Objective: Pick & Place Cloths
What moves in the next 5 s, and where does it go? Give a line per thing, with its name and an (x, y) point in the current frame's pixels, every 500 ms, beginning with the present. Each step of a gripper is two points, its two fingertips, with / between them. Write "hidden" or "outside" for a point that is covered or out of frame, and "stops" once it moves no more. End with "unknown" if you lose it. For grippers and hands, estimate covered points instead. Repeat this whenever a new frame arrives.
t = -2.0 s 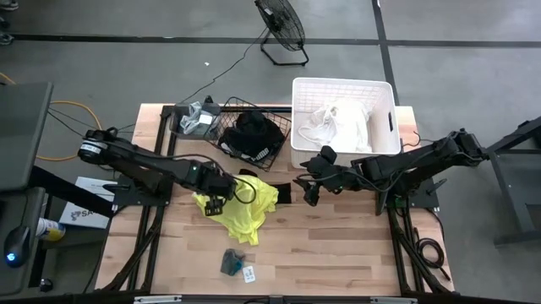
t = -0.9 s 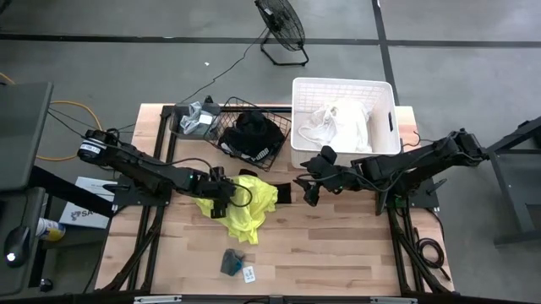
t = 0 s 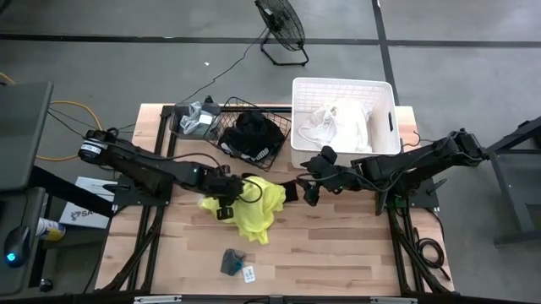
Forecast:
yellow cloth: (248, 207) (244, 198) (248, 187) (253, 182) (256, 180) (256, 183) (259, 186) (263, 183) (266, 179) (271, 169) (281, 153)
robot's left gripper: (236, 195)/(236, 199) (236, 187)/(236, 190) (242, 175)/(241, 180) (248, 168)/(248, 172) (249, 168)/(248, 172) (254, 167)/(254, 171) (270, 163)/(270, 168) (285, 153)/(285, 157) (286, 153)/(286, 157) (281, 144)/(284, 158) (263, 129)/(267, 145)
robot's right gripper: (294, 180)/(300, 165) (294, 180)/(300, 165) (294, 180)/(300, 165) (289, 189)/(289, 171) (284, 190)/(283, 171) (274, 187)/(272, 162) (262, 187)/(261, 162) (262, 188)/(261, 164) (262, 185)/(261, 168) (263, 177)/(263, 172) (271, 168)/(271, 163)

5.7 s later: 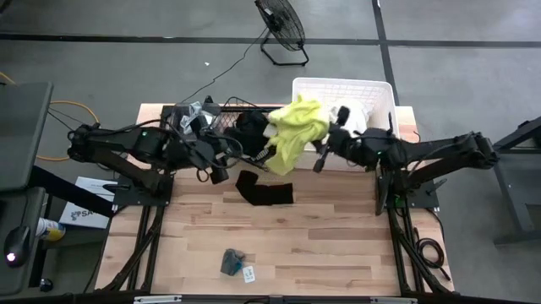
yellow cloth: (295, 131) (327, 108) (335, 110) (338, 121) (341, 129) (339, 129) (336, 128) stops
robot's left gripper: (229, 135)/(235, 150) (226, 143)/(232, 157) (225, 144)/(231, 157) (225, 144)/(231, 157) (225, 144)/(231, 157) (225, 144)/(231, 157) (225, 145)/(231, 158) (225, 146)/(231, 159) (226, 145)/(232, 158) (231, 152)/(238, 164) (240, 171)/(243, 184)
robot's right gripper: (297, 133)/(299, 128) (331, 103)/(335, 100) (339, 104)/(343, 102) (347, 115)/(350, 113) (343, 129)/(346, 127) (338, 132)/(342, 130) (328, 132)/(337, 127) (328, 129)/(342, 123) (335, 121)/(348, 114) (340, 112)/(353, 106) (336, 117)/(349, 109)

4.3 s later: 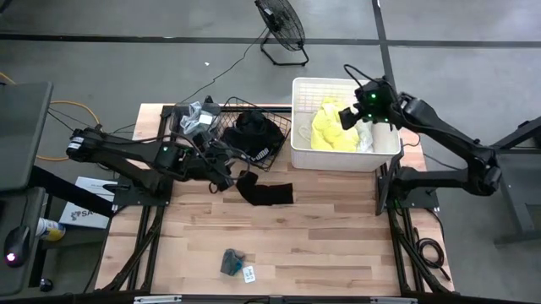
black sock: (264, 191) (264, 191) (264, 191) (264, 191) (264, 191) (266, 189) (266, 190) (263, 192) (248, 178) (233, 154) (215, 124)
robot's left gripper: (227, 147)/(234, 160) (237, 164)/(243, 176) (243, 175)/(245, 188) (246, 181)/(248, 193) (246, 182)/(250, 193) (246, 183)/(250, 192) (248, 192)/(248, 192) (248, 194)/(248, 194) (241, 181)/(241, 181) (227, 146)/(227, 146) (206, 112)/(206, 112)
robot's right gripper: (339, 114)/(352, 107) (337, 115)/(350, 108) (335, 119)/(347, 111) (334, 120)/(347, 112) stops

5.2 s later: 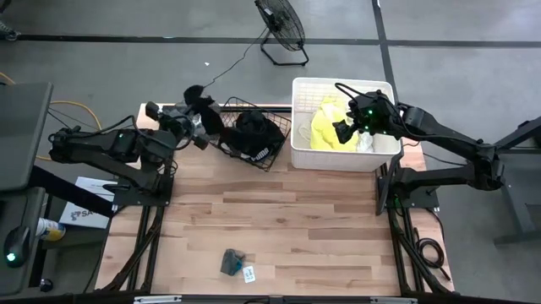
black sock: (205, 111) (202, 110) (198, 108) (197, 108) (197, 116) (198, 120) stops
robot's left gripper: (197, 105)/(197, 105) (181, 92)/(181, 92) (176, 85)/(176, 85) (180, 90)/(180, 90) (183, 116)/(183, 116) (187, 127)/(187, 127) (196, 120)/(196, 120) (197, 125)/(197, 125) (198, 126)/(198, 126) (197, 121)/(197, 121) (197, 126)/(197, 126)

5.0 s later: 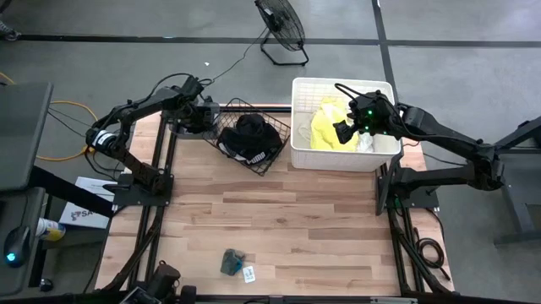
robot's left gripper: (197, 126)/(197, 126) (199, 128)/(201, 128) (195, 125)/(204, 125) (193, 111)/(201, 111) (199, 102)/(199, 102) (195, 112)/(195, 112) (194, 118)/(194, 118) (195, 111)/(199, 111) (199, 119)/(208, 122) (206, 146)/(212, 151) (215, 183)/(216, 192)

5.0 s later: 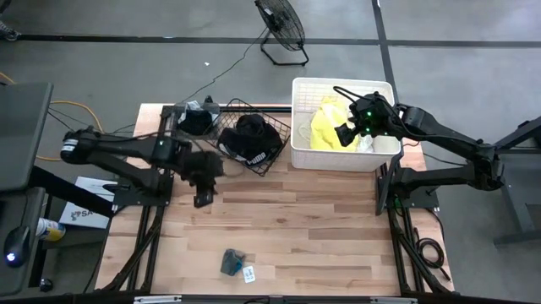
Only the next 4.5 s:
grey-teal sock with tag: (233, 263) (233, 263) (233, 263) (233, 263) (233, 263) (233, 263) (233, 262) (233, 262) (237, 253) (244, 212)
robot's left gripper: (215, 183)/(216, 192) (219, 208)/(217, 218) (226, 227)/(224, 237) (234, 234)/(231, 244) (233, 235)/(226, 250) (235, 244)/(226, 258) (238, 246)/(229, 259) (233, 252)/(233, 252) (228, 246)/(228, 246) (239, 208)/(239, 208)
robot's right gripper: (335, 129)/(348, 121) (335, 129)/(348, 121) (333, 134)/(345, 125) (329, 145)/(340, 133) (327, 156)/(337, 143) (329, 165)/(338, 151) stops

